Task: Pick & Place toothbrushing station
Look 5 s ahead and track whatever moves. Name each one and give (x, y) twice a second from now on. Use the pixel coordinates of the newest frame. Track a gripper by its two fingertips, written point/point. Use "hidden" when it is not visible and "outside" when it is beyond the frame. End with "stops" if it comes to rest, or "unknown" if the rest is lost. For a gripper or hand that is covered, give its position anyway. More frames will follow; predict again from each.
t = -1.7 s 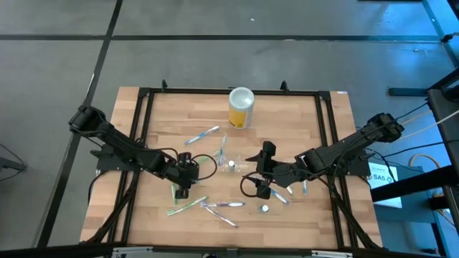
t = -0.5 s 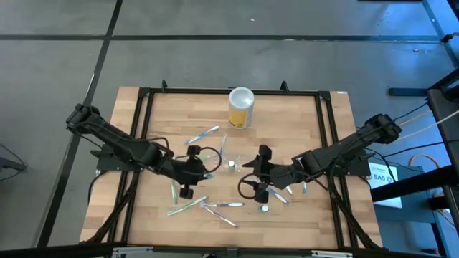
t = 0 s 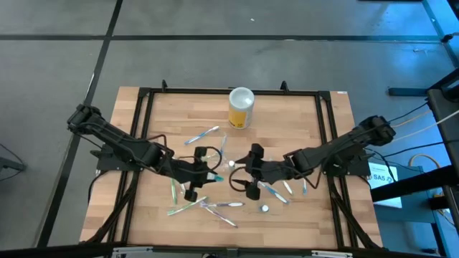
teal toothpaste tube with white cap: (214, 177) (219, 175) (223, 173) (224, 173) (225, 172) (228, 170) (232, 170) (235, 175) (237, 175) (239, 174) (242, 173)
robot's left gripper: (217, 175)/(216, 180) (225, 172)/(224, 177) (228, 171)/(227, 176) (228, 171)/(227, 175) (228, 171)/(227, 177) (228, 165)/(227, 178) (216, 167)/(214, 181) (230, 167)/(227, 182) (232, 154)/(229, 169) (231, 141)/(228, 157) (231, 146)/(227, 161)
robot's right gripper: (233, 180)/(236, 163) (228, 179)/(230, 164) (227, 179)/(228, 166) (227, 175)/(227, 172) (227, 175)/(227, 172) (228, 172)/(228, 169) (232, 172)/(233, 169) (234, 176)/(234, 173) (236, 177)/(236, 173) stops

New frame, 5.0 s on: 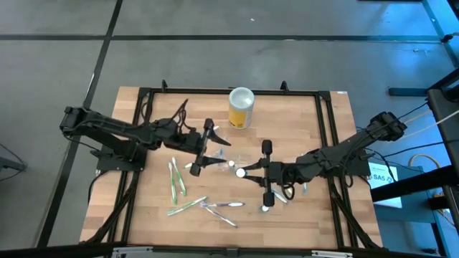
teal toothpaste tube with white cap: (242, 173) (236, 170) (230, 166) (228, 164) (227, 164) (226, 164) (226, 163) (225, 161) (225, 161) (227, 162) (230, 162)
robot's left gripper: (231, 146)/(227, 161) (227, 157)/(222, 172) (225, 155)/(221, 170) (231, 156)/(228, 171) (231, 156)/(228, 169) (230, 161)/(229, 165) (230, 162)/(229, 165) (223, 159)/(223, 162) (226, 161)/(226, 164) (228, 161)/(227, 164) (232, 161)/(231, 164)
robot's right gripper: (238, 174)/(238, 170) (230, 175)/(230, 171) (227, 169)/(227, 165) (226, 166)/(227, 162) (226, 166)/(227, 162) (227, 165)/(227, 162) (230, 174)/(233, 155) (233, 173)/(237, 155) (231, 170)/(233, 154) stops

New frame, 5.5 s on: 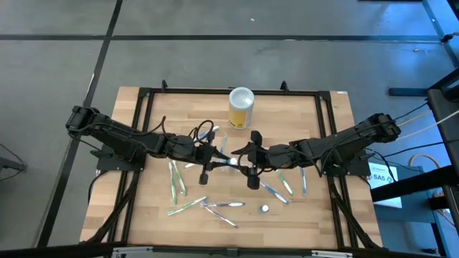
teal toothpaste tube with white cap: (230, 161) (231, 161) (231, 161) (233, 161) (236, 162) (243, 160) (237, 153) (235, 154) stops
robot's left gripper: (231, 160)/(231, 164) (231, 160)/(231, 163) (232, 158)/(231, 165) (232, 156)/(230, 168) (230, 147)/(231, 160) (224, 152)/(224, 164) (219, 153)/(220, 165) stops
robot's right gripper: (230, 165)/(232, 154) (230, 162)/(230, 157) (230, 162)/(230, 157) (231, 163)/(231, 157) (238, 162)/(239, 157) (240, 157)/(242, 152) (234, 152)/(236, 148) (232, 154)/(234, 150) (230, 157)/(232, 154) stops

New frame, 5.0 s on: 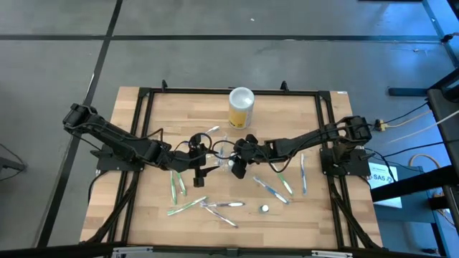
robot's left gripper: (219, 154)/(220, 166) (219, 154)/(220, 167) (218, 156)/(219, 169) (218, 158)/(218, 170) (217, 160)/(218, 173) (218, 162)/(217, 175) (216, 163)/(216, 176) (216, 165)/(216, 178) stops
robot's right gripper: (230, 158)/(232, 154) (229, 159)/(233, 150) (227, 159)/(229, 152) (239, 165)/(239, 161) (269, 187)/(269, 185) (281, 175)/(286, 167) (277, 176)/(283, 169) (276, 175)/(282, 169) (279, 172)/(281, 170) (280, 171)/(280, 170) (283, 168)/(283, 168)

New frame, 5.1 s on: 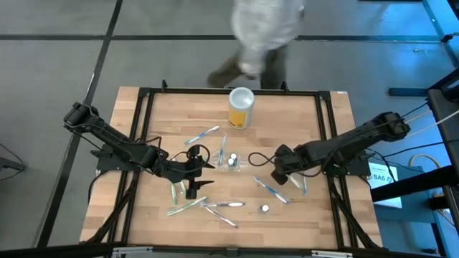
green and white toothbrush: (286, 173) (273, 162) (260, 154) (256, 151) (250, 150) (244, 151) (243, 152) stops
robot's left gripper: (215, 168)/(214, 181) (215, 168)/(215, 181) (215, 168)/(215, 181) (215, 169)/(215, 181) (216, 168)/(215, 181) (216, 170)/(215, 182) (216, 170)/(215, 182) (216, 170)/(215, 182) (216, 170)/(215, 182) (216, 170)/(214, 183) (198, 171)/(196, 183)
robot's right gripper: (283, 167)/(283, 167) (271, 161)/(271, 161) (257, 150)/(257, 150) (260, 146)/(260, 146) (248, 149)/(248, 149) (244, 148)/(244, 148) (243, 150)/(243, 150) (243, 152)/(243, 152) (243, 153)/(245, 149) (242, 159)/(245, 149) (248, 168)/(249, 157)

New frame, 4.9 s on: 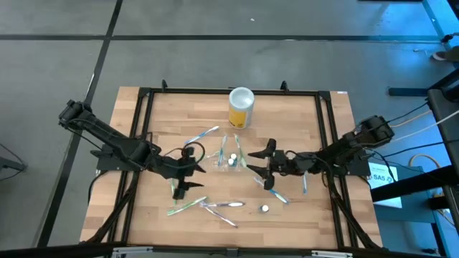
green and white toothbrush: (179, 177) (179, 177) (179, 177) (179, 177) (179, 177) (180, 177) (182, 176) (184, 175) (187, 175) (192, 174) (197, 171)
light green toothbrush: (173, 183) (173, 183) (173, 183) (173, 183) (173, 183) hidden hidden hidden (188, 182) (192, 180) (196, 176)
robot's left gripper: (205, 172)/(203, 185) (176, 173)/(172, 184) (177, 175)/(170, 183) (174, 178)/(167, 186) (173, 179)/(165, 187) (171, 180)/(168, 183) (172, 181)/(172, 182) (175, 179)/(175, 180) (197, 182)/(196, 183) (198, 173)/(198, 174) (211, 175)/(211, 177)
robot's right gripper: (247, 166)/(248, 155) (249, 170)/(249, 161) (249, 173)/(249, 165) (249, 174)/(249, 166) (249, 173)/(249, 166) (249, 173)/(249, 167) (249, 173)/(249, 168) (249, 174)/(249, 169) (249, 174)/(249, 169) (243, 185)/(241, 176) (231, 179)/(230, 171)

